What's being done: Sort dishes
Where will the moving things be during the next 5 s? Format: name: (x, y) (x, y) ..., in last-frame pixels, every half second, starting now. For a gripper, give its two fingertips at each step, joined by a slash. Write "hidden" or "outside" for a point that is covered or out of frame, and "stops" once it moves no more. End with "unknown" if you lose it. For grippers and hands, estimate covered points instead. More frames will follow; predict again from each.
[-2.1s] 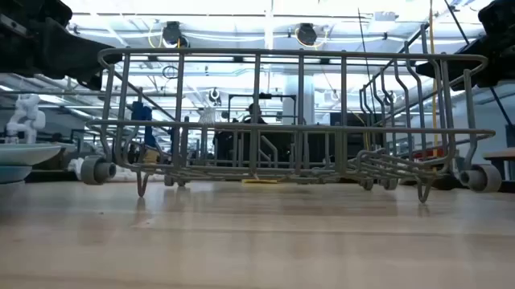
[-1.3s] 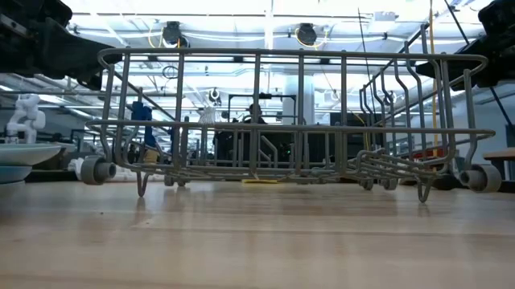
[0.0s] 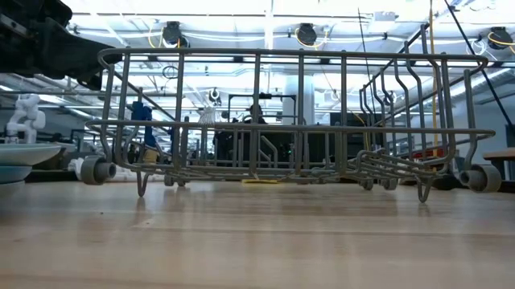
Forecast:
robot's left gripper: (119, 55)/(114, 52) (123, 28)/(119, 24) outside outside outside (90, 12)/outside (90, 11)/outside (90, 11)/outside (90, 12)/outside (73, 43)/(49, 24) (60, 110)/(33, 97)

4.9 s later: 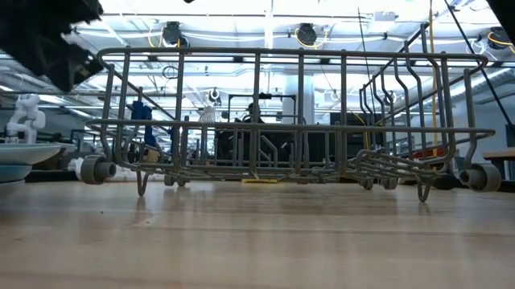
pale green plate: (23, 154) (23, 155) (23, 156) (26, 157) (29, 153) (31, 147) (34, 141) (42, 127) (43, 125) stops
robot's left gripper: (67, 95)/(41, 80) (34, 149)/outside (27, 177)/outside (35, 177)/(14, 178) (32, 177)/(32, 177) (46, 160)/(46, 160) (75, 122)/(75, 122) (90, 95)/(90, 95) (93, 90)/(93, 90) (95, 88)/(95, 88) (95, 84)/(95, 84)
robot's right gripper: outside outside outside outside outside outside outside outside outside (126, 14)/(147, 34) (134, 49)/(152, 62)

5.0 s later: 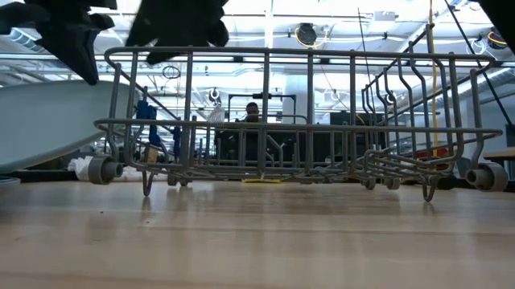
pale green plate: (45, 124) (45, 125) (45, 125) (45, 125) (45, 125) (45, 124) (47, 120) (48, 115) (50, 101) (56, 74) (80, 28)
gray wire dish rack: (295, 118) (295, 118) (295, 118) (295, 118) (296, 118) (297, 118) (302, 118) (307, 119) stops
blue plate: (6, 181) (6, 181) (6, 181) (6, 181) (6, 181) (6, 181) (12, 183) (18, 184) stops
white plate: (7, 189) (7, 189) (7, 189) (7, 189) (7, 189) (7, 189) (13, 191) (18, 193) stops
robot's left gripper: (95, 84)/(95, 84) (91, 85)/(91, 85) (93, 84)/(93, 84) (94, 84)/(94, 84) (97, 83)/(97, 83) (100, 82)/(100, 82) (100, 82)/(100, 82) (109, 66)/(99, 68) (112, 26)/(97, 17) outside outside
robot's right gripper: (134, 49)/(152, 62) (158, 67)/(172, 76) (124, 65)/(146, 77) (132, 79)/(153, 91) (127, 86)/(145, 100) (117, 96)/(130, 106) (124, 101)/(125, 102) (115, 89)/(115, 90) (108, 73)/(108, 73) (103, 30)/(103, 31) outside

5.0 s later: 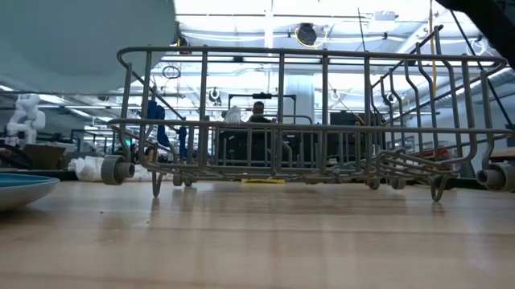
pale green plate: (80, 28) (204, 10) (235, 8) (219, 10) (216, 8) (215, 8) (214, 8) (219, 8) (225, 9) (222, 16) (208, 37)

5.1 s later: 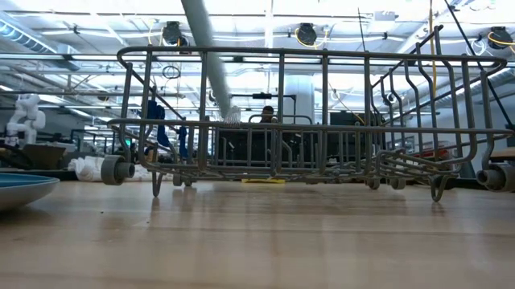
pale green plate: (205, 42) (183, 37) (158, 55) (163, 65) (170, 68) (180, 73) (183, 76) (177, 78) (171, 81) stops
gray wire dish rack: (307, 119) (305, 119) (298, 121) (295, 121) (302, 121) (313, 121) stops
robot's left gripper: outside outside outside (186, 4)/(186, 4) (192, 11)/(191, 11) (197, 17)/(190, 19) (205, 14)/(193, 20) (202, 11)/(190, 18) (179, 9)/(168, 15) outside outside

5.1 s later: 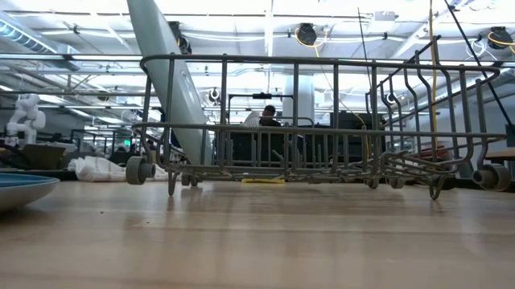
blue plate: (20, 182) (20, 182) (20, 182) (20, 182) (20, 182) (22, 181) (23, 180) (22, 177) (21, 172) (19, 166) (18, 165)
robot's left gripper: outside (13, 40)/(5, 36) outside outside outside outside outside outside outside outside outside

